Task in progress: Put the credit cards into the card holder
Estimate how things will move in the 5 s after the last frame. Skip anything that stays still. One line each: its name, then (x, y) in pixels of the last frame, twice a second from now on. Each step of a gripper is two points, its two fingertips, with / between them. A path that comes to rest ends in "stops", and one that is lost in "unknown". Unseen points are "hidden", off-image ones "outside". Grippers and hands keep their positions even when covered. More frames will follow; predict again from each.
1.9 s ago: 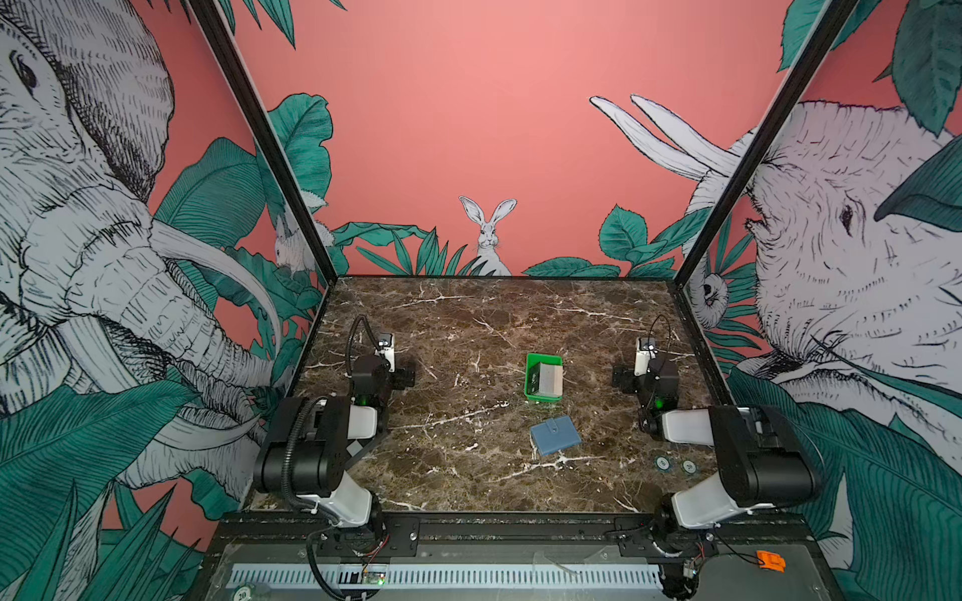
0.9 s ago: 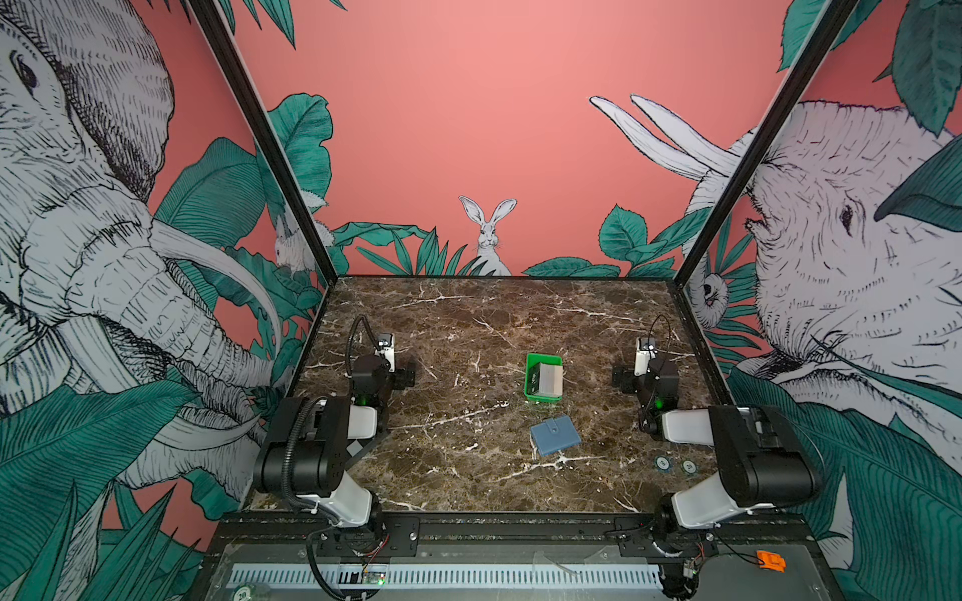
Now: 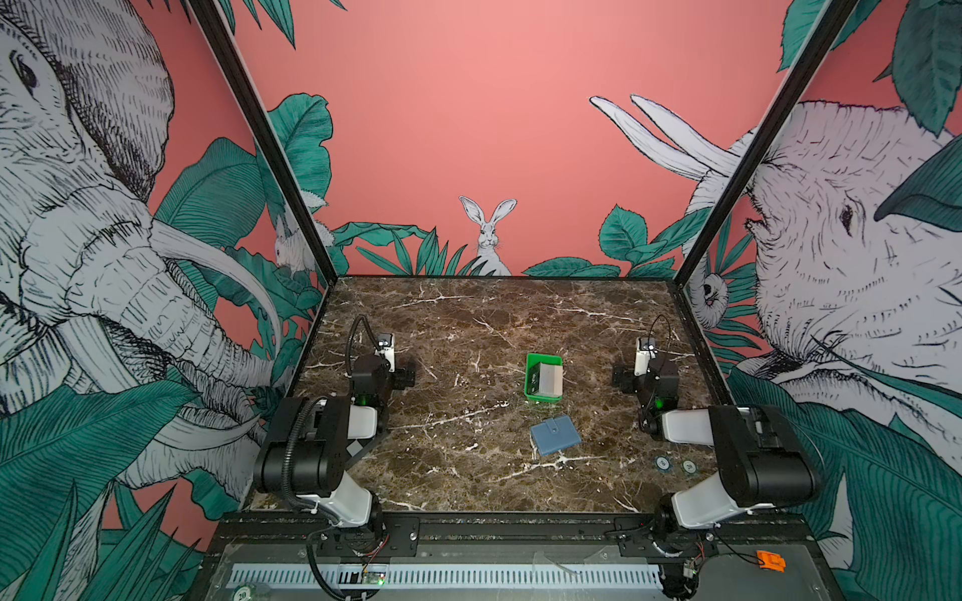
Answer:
robot's left gripper: (378, 352)/(412, 355) (378, 352)/(412, 355) (374, 350)/(409, 352) (366, 348)/(403, 348) (379, 334)/(415, 332) (396, 335)/(426, 327) (420, 358)/(442, 347) (446, 383)/(476, 380) (469, 400)/(502, 404) (482, 403)/(512, 409) (500, 406)/(529, 411)
robot's right gripper: (616, 361)/(652, 362) (616, 361)/(653, 361) (619, 360)/(656, 360) (629, 353)/(668, 357) (640, 334)/(678, 346) (638, 331)/(672, 345) (623, 349)/(652, 362) (577, 376)/(612, 375) (572, 394)/(608, 389) (567, 406)/(602, 402) (558, 419)/(586, 418)

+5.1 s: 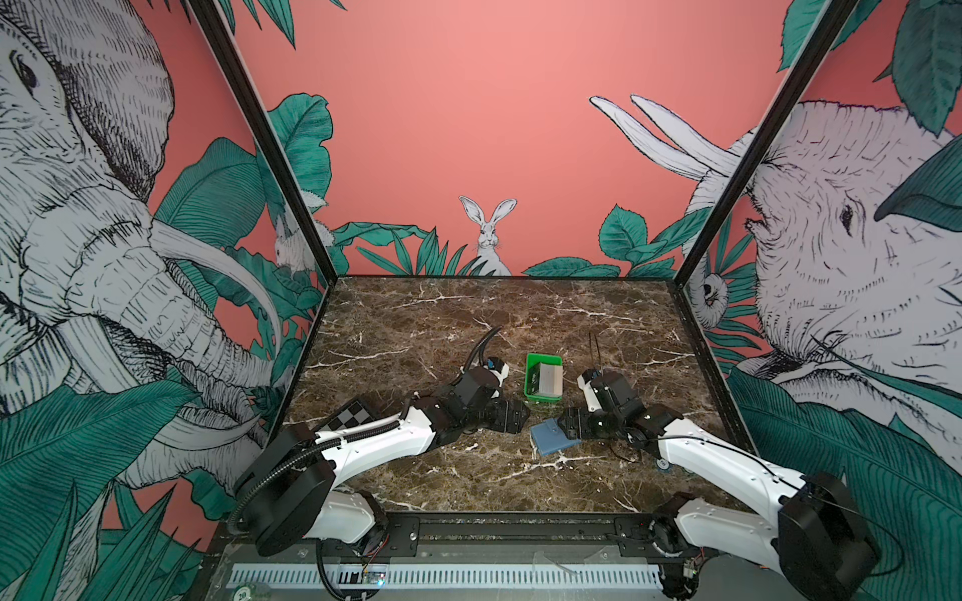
blue card holder: (555, 434) (555, 434) (544, 430) (530, 426) (525, 424) stops
robot's left gripper: (502, 406)/(531, 411) (492, 403)/(522, 406) (473, 409)/(503, 408) (475, 428)/(501, 426) (487, 436)/(510, 430) (493, 432)/(515, 423) (490, 427)/(511, 418) (486, 429)/(505, 421) (498, 429)/(515, 423) (505, 424)/(521, 419) (505, 424)/(519, 419)
robot's right gripper: (558, 423)/(585, 422) (557, 444)/(583, 444) (522, 452)/(546, 448) (522, 436)/(547, 432) (533, 424)/(554, 421) (534, 420)/(550, 420) (532, 422)/(545, 423) (524, 435)/(536, 434) (528, 424)/(538, 425) (527, 421)/(533, 422) (534, 429)/(535, 430)

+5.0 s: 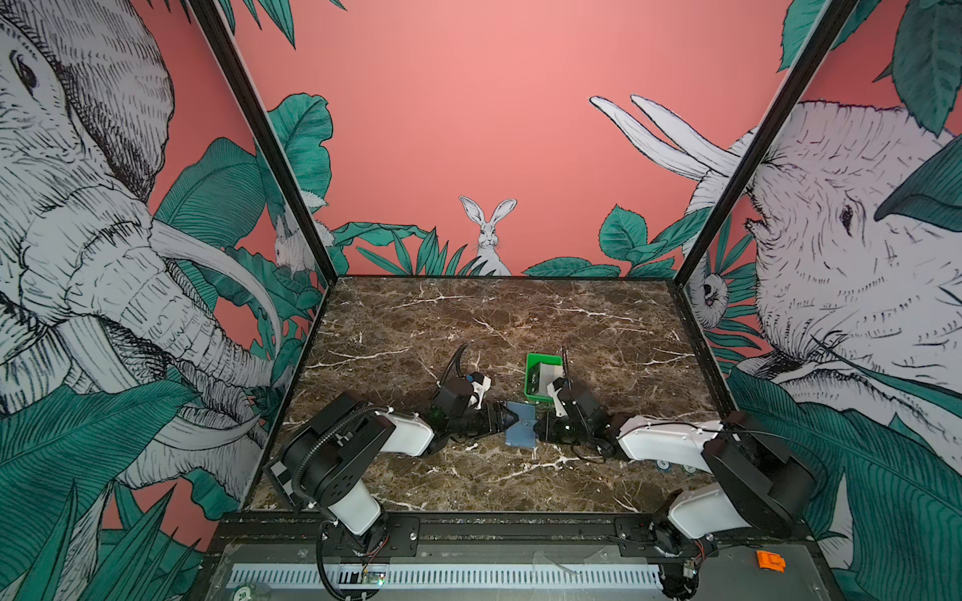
blue card holder: (520, 425) (520, 430) (522, 430) (522, 430) (522, 430) (513, 436) (504, 442) stops
robot's left gripper: (505, 424)/(519, 419) (512, 427)/(523, 422) (515, 431)/(523, 427) (516, 432)/(520, 430) (517, 431)/(519, 430) (509, 433)/(510, 433) (500, 442)/(501, 442) stops
robot's right gripper: (534, 429)/(535, 430) (534, 435)/(535, 435) (534, 435)/(535, 436) (535, 436)/(536, 436) (535, 436)/(536, 437) (539, 445)/(547, 446) (526, 440)/(535, 440) (507, 442)/(519, 442) stops

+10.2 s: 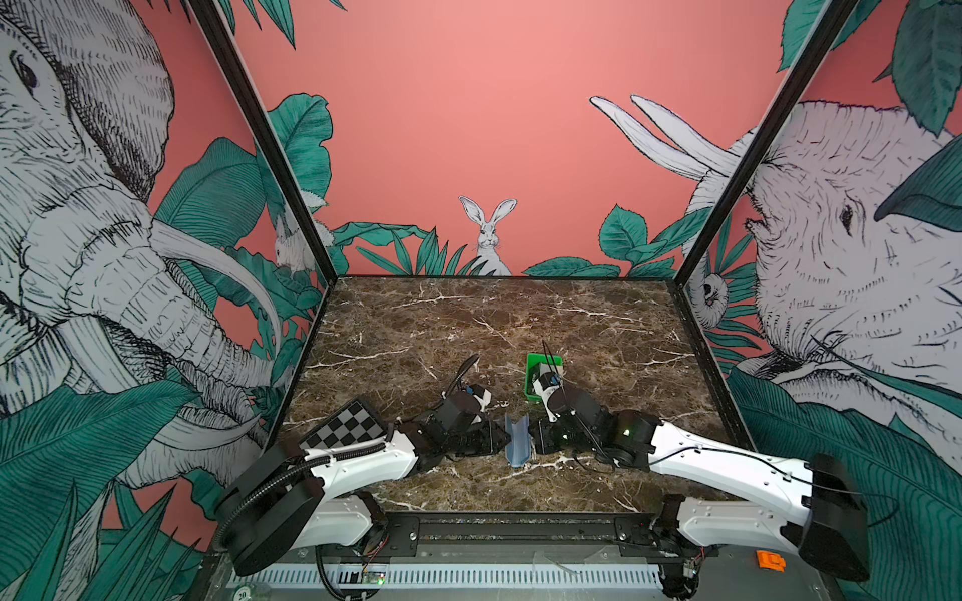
robot's left gripper: (505, 441)/(513, 439) (506, 442)/(508, 442) (502, 442)/(506, 441) (498, 443)/(503, 442) (499, 441)/(502, 441) (503, 444)/(506, 444) (502, 446)/(505, 445) (497, 453)/(500, 453) (497, 455)/(500, 454) (503, 442)/(507, 442) (499, 445)/(502, 445)
robot's right gripper: (528, 430)/(530, 429) (540, 436)/(550, 434) (520, 437)/(531, 435) (503, 443)/(506, 443) (498, 444)/(501, 444) (504, 446)/(506, 446) (518, 442)/(520, 442) (524, 447)/(526, 447) (524, 443)/(527, 443) (531, 439)/(535, 439) (536, 446)/(540, 446)

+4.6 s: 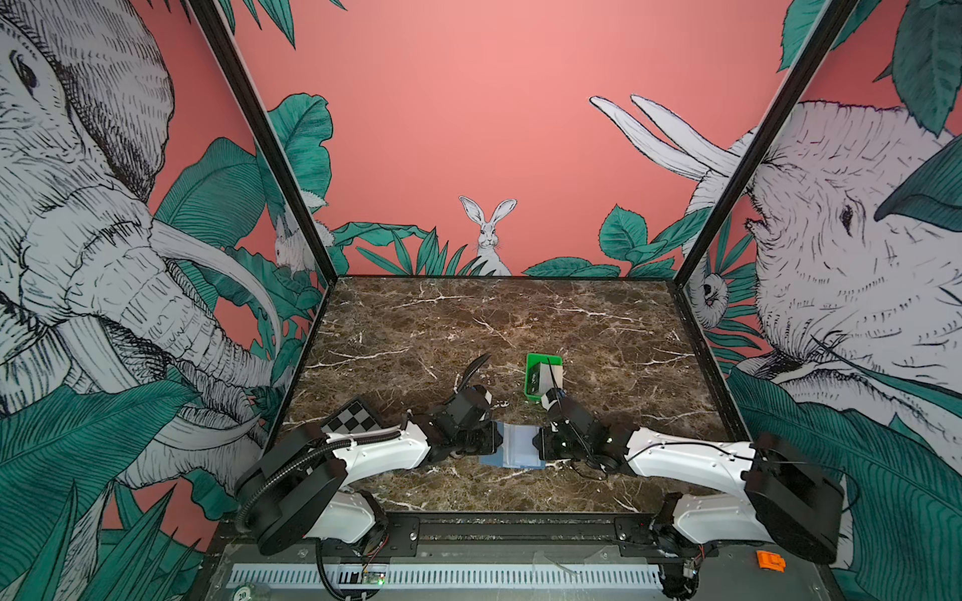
robot's left gripper: (502, 441)/(505, 440) (498, 446)/(502, 446) (497, 452)/(501, 451) (502, 444)/(506, 444) (497, 452)/(501, 451) (497, 452)/(501, 451) (495, 448)/(500, 448) (487, 461)/(491, 460) (492, 458)/(497, 457) stops

